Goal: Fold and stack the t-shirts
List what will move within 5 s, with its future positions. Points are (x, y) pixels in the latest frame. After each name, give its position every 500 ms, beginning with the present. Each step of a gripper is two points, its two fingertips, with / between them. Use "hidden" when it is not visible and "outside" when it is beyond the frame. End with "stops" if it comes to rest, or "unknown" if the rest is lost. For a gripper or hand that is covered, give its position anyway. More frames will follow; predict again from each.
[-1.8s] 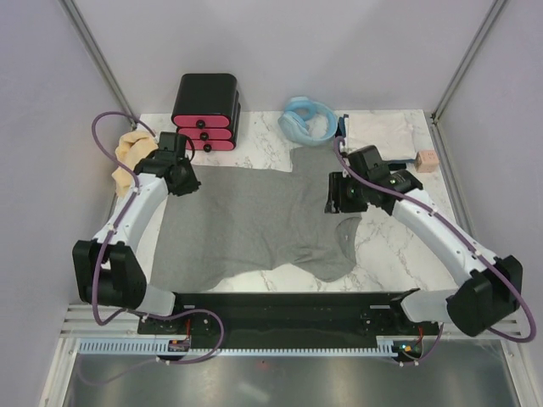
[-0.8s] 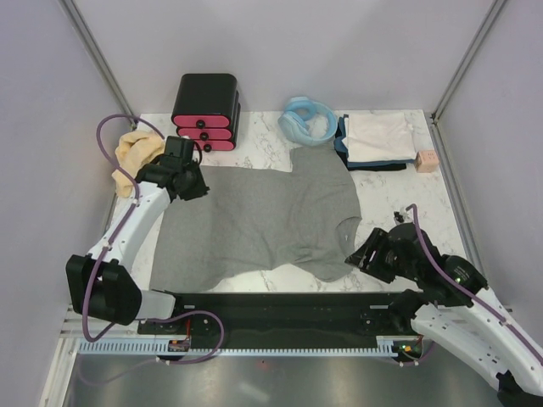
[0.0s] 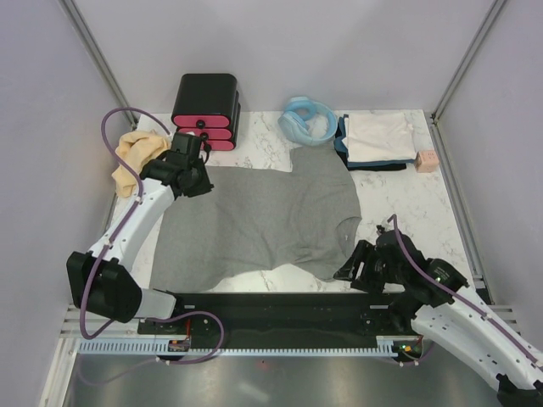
robot's right gripper: (334, 277)/(349, 285) (331, 277)/(347, 285) (329, 281)/(344, 290) (324, 286)/(342, 295) (318, 282)/(335, 290) (318, 280)/(328, 284) (329, 279)/(329, 279) (325, 270)/(338, 274) (329, 281)/(341, 286) (324, 279)/(335, 284) (330, 280)/(330, 280)

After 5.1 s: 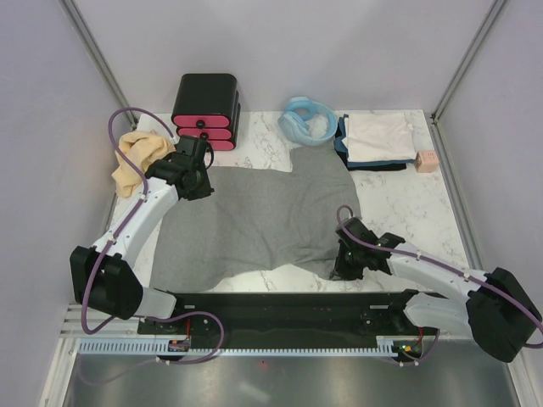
robot's right gripper: (331, 278)/(331, 278) (336, 247)/(336, 247) (330, 214)/(330, 214) (312, 168)/(312, 168) (305, 190)/(319, 188) (329, 214)/(345, 212) (329, 223)/(343, 222) (328, 225)/(341, 224) (331, 223)/(331, 223) (350, 221)/(350, 221) (363, 241)/(363, 241)

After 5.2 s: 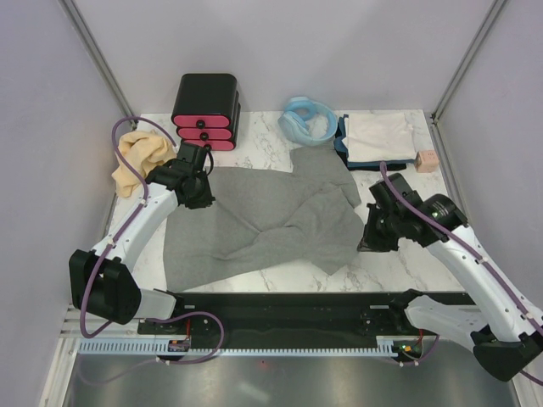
robot's left gripper: (206, 204)/(209, 204) (207, 202)/(210, 202) (207, 200)/(209, 199) (208, 195)/(210, 194) (207, 192)/(209, 191) (205, 193)/(207, 192) (206, 194)/(208, 193) (205, 194)/(208, 194) (206, 194)/(208, 194) (206, 194)/(208, 193) (210, 188)/(215, 186)
robot's right gripper: (359, 248)/(359, 248) (353, 258)/(353, 258) (363, 260)/(364, 261) (365, 222)/(385, 227) (349, 177)/(369, 178) (345, 198)/(361, 198) (342, 210)/(358, 211) (342, 212)/(344, 213) (355, 214)/(356, 214) (361, 231)/(370, 232) (353, 175)/(364, 176)

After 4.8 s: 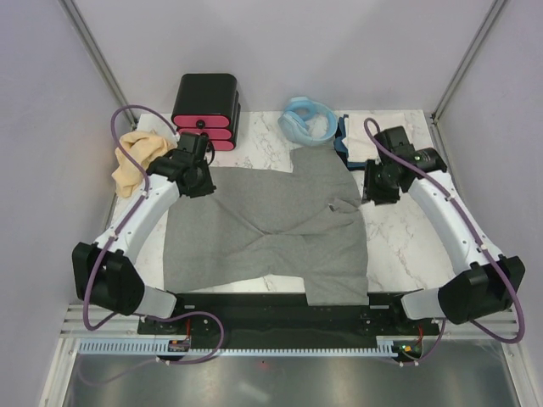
robot's left gripper: (206, 192)/(210, 191) (224, 178)/(224, 178) (227, 184)/(227, 184) (212, 171)/(216, 170) (216, 168)/(220, 167) (216, 168)/(220, 166) (217, 168)/(222, 166) stops
robot's right gripper: (363, 202)/(374, 203) (337, 179)/(339, 179) (322, 184)/(330, 184) (323, 161)/(333, 161) (325, 160)/(335, 159) (324, 158)/(340, 157) (324, 157)/(338, 155) (328, 155)/(342, 154) (335, 155)/(338, 155) (333, 160)/(333, 160) (322, 164)/(325, 164)

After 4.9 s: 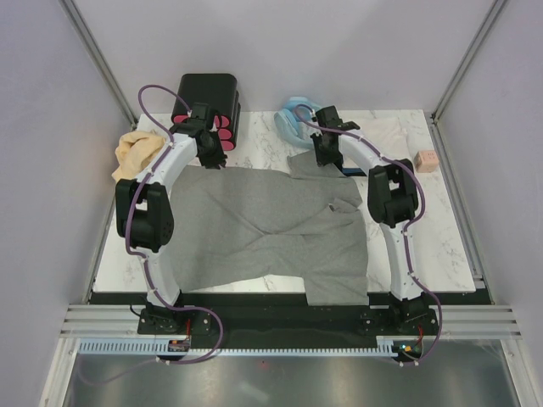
robot's left gripper: (221, 167)/(224, 166) (221, 167)/(224, 166) (221, 167)/(224, 166) (220, 167)/(224, 166) (221, 167)/(224, 166) (221, 167)/(224, 166) (221, 169)/(224, 168) (217, 169)/(221, 168) (193, 164)/(199, 162) (182, 169)/(192, 165) (180, 183)/(189, 179)
robot's right gripper: (321, 164)/(324, 164) (331, 160)/(338, 159) (340, 154)/(346, 154) (342, 151)/(349, 151) (328, 154)/(336, 154) (320, 154)/(332, 154) (320, 151)/(327, 151) (324, 153)/(324, 153) (328, 153)/(328, 153) (326, 140)/(326, 140) (325, 144)/(325, 144)

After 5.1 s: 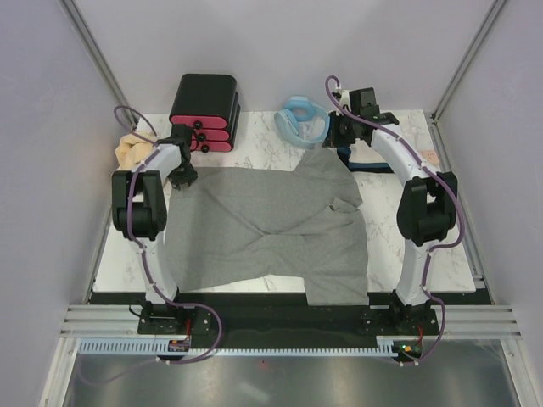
robot's left gripper: (179, 188)/(188, 184) (177, 173)/(185, 166) (174, 167)/(181, 159) (179, 174)/(185, 167) (180, 174)/(187, 166) (180, 164)/(188, 156) (181, 175)/(188, 168) (185, 171)/(185, 171) (186, 170)/(186, 170) (187, 167)/(189, 165) (183, 163)/(187, 159)

